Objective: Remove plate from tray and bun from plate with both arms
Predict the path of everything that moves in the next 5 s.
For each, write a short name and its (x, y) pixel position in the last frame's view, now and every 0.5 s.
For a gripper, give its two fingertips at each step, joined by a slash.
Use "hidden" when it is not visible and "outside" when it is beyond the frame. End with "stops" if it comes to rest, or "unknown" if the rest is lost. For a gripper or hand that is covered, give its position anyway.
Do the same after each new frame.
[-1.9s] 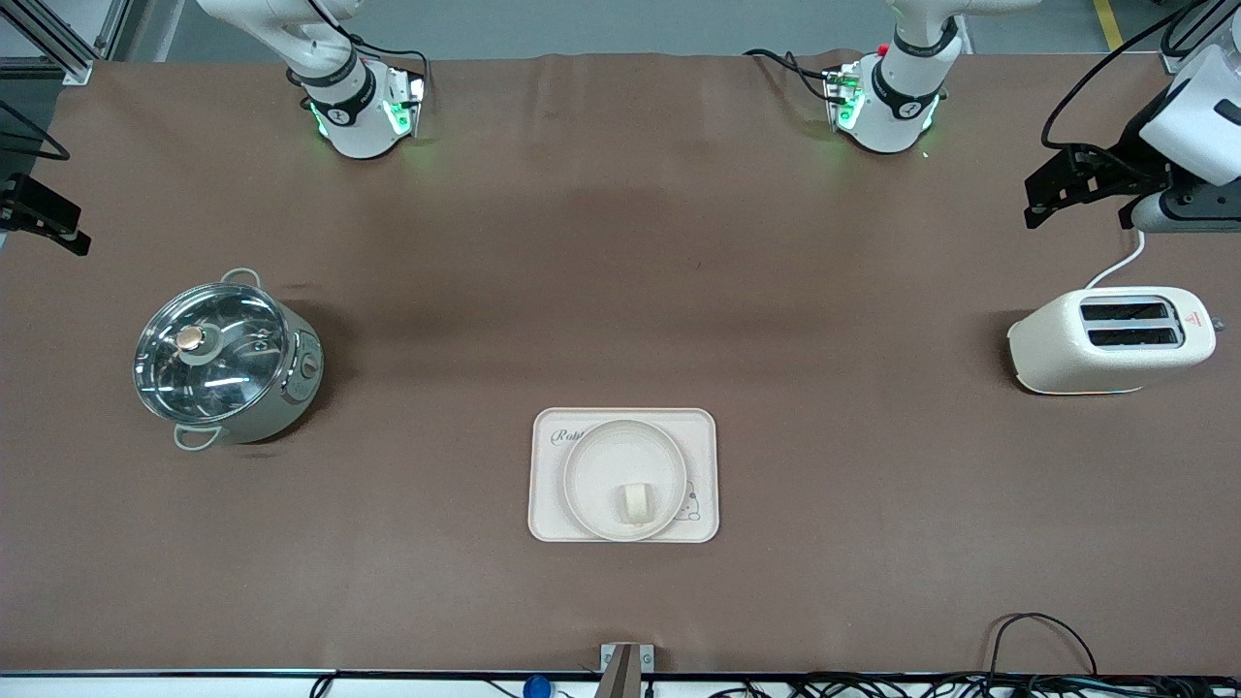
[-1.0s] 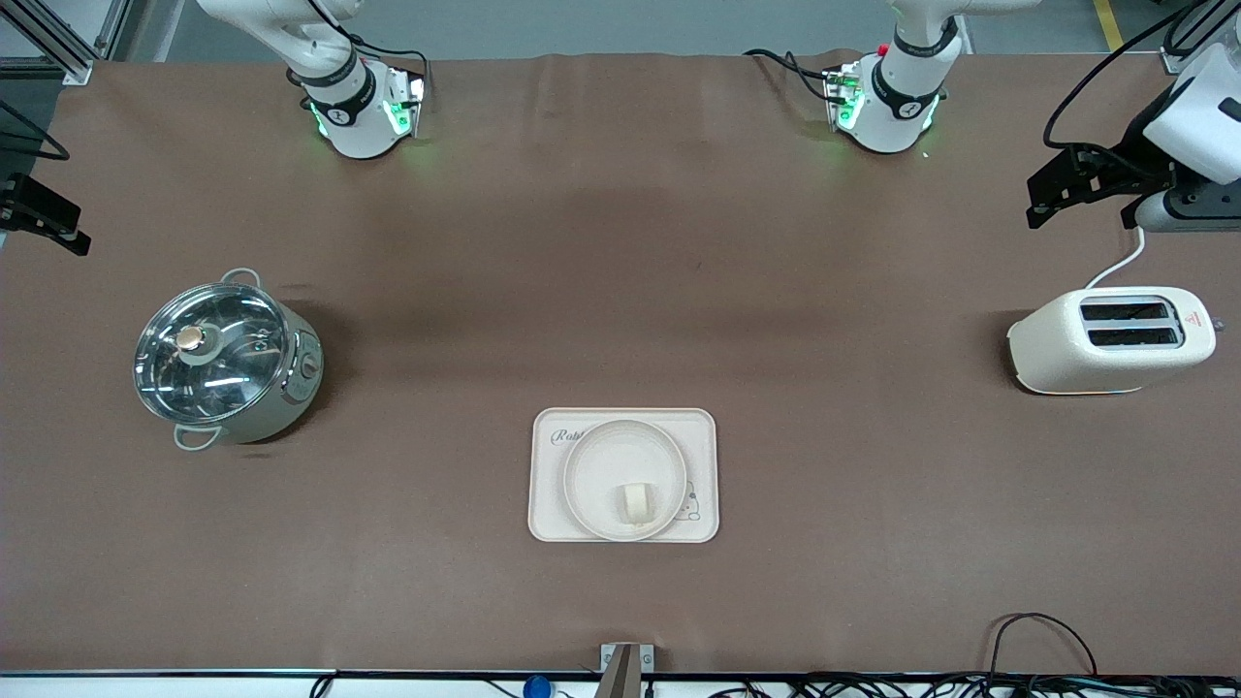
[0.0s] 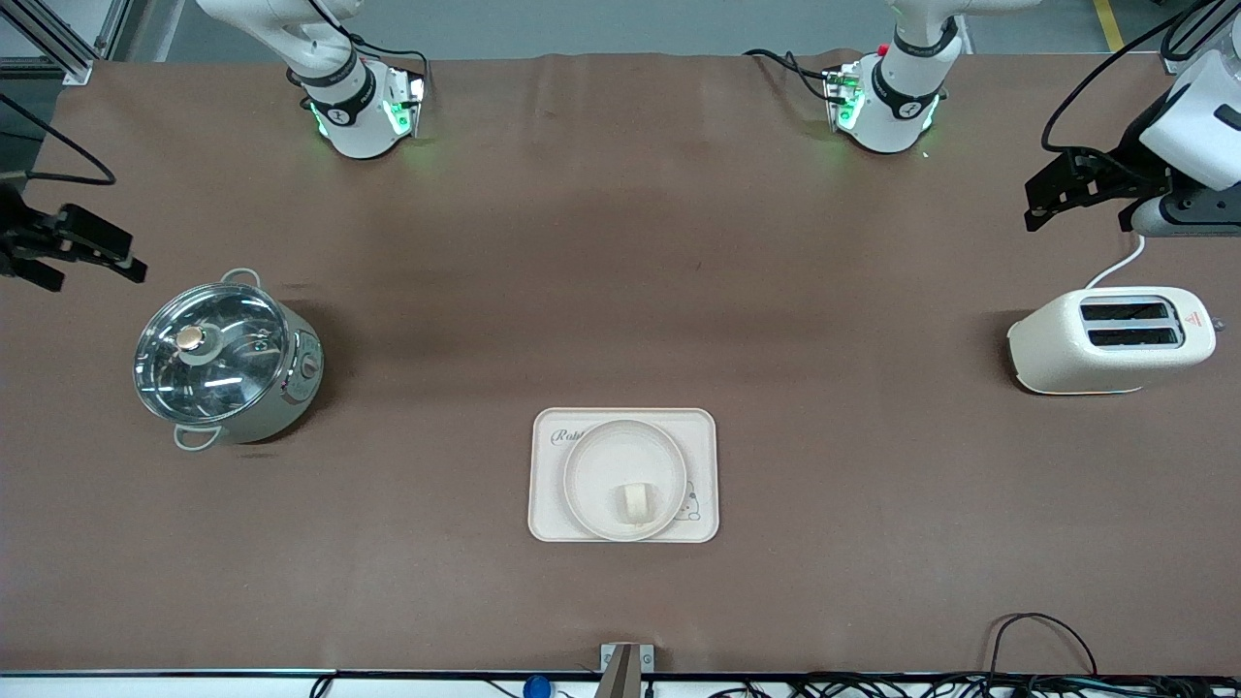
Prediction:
round white plate: (624, 479) (624, 479) (624, 479) (624, 479) (624, 479) (624, 479) (624, 479) (624, 479) (625, 483) (626, 492) (629, 452)
small pale bun: (636, 502) (636, 502) (636, 502) (636, 502) (636, 502) (636, 502) (636, 502) (636, 502) (624, 506) (597, 516) (597, 477)
robot's left gripper: (1031, 225)/(1117, 224) (1031, 225)/(1117, 224) (1031, 225)/(1118, 224) (1029, 225)/(1115, 225) (1021, 232)/(1106, 232) (1020, 241)/(1104, 241) (1014, 260)/(1096, 261) (1012, 267)/(1094, 268) stops
robot's right gripper: (62, 283)/(140, 275) (112, 321)/(183, 314) (97, 321)/(171, 316) (130, 324)/(201, 316) (306, 409)/(366, 406) (458, 438)/(506, 444) (533, 443)/(576, 456) (549, 461)/(578, 472) (562, 470)/(574, 474) (567, 473)/(569, 474) (583, 466)/(585, 467)

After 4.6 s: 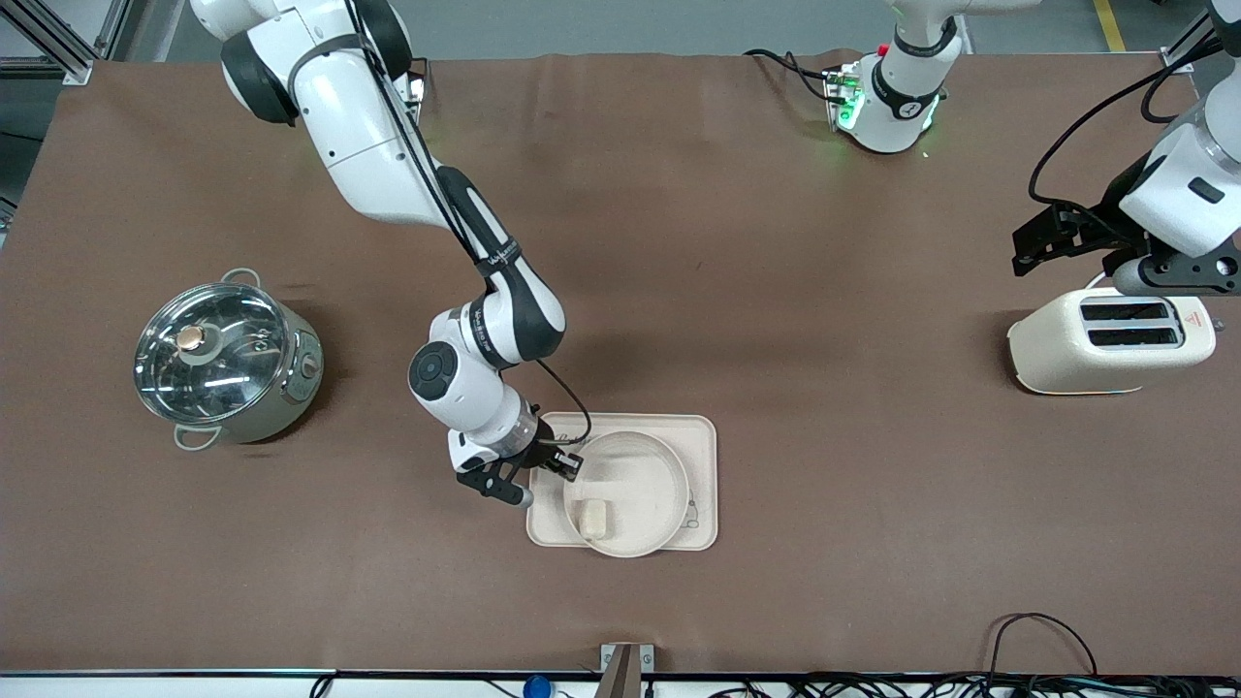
round white plate: (626, 494) (630, 441) (633, 387) (636, 333) stops
small pale bun: (591, 518) (599, 465) (606, 413) (613, 360) (613, 359) (613, 359) (613, 359) (613, 359) hidden hidden hidden
robot's left gripper: (1019, 269)/(1101, 269) (1020, 269)/(1103, 269) (1020, 269)/(1103, 269) (1015, 270)/(1098, 270) (996, 277)/(1077, 279) (897, 308)/(971, 314) (745, 342)/(809, 337) (618, 350)/(670, 337) (589, 357)/(631, 346) (600, 358)/(636, 347) (608, 357)/(626, 351)
robot's right gripper: (569, 476)/(571, 477) (586, 453)/(588, 454) (587, 371)/(589, 371) (583, 329)/(584, 329) (568, 332)/(590, 334) (508, 367)/(547, 371) (385, 390)/(438, 391) (158, 333)/(235, 333) (20, 277)/(107, 279) (7, 255)/(95, 258) (2, 251)/(91, 253)

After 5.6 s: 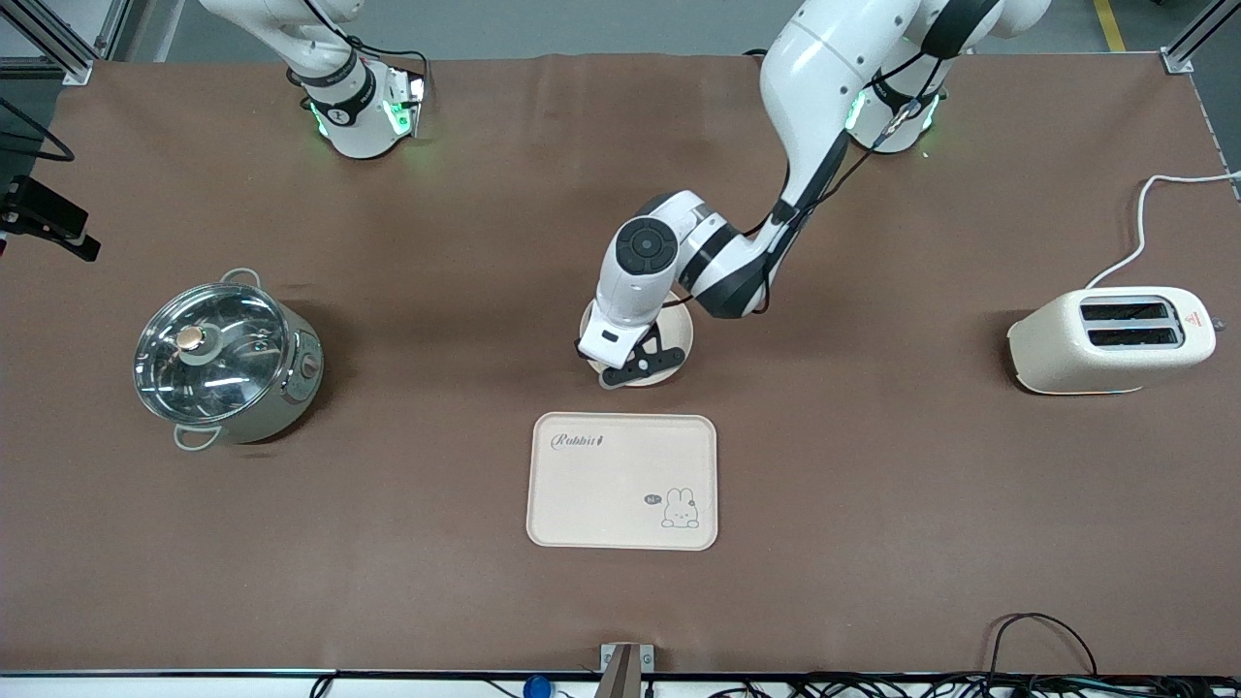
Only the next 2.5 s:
robot's left gripper: (606, 358)/(610, 357) (735, 402)/(739, 400) (866, 424)/(869, 422) (869, 430)/(896, 415) (865, 441)/(909, 415) (859, 443)/(905, 417)

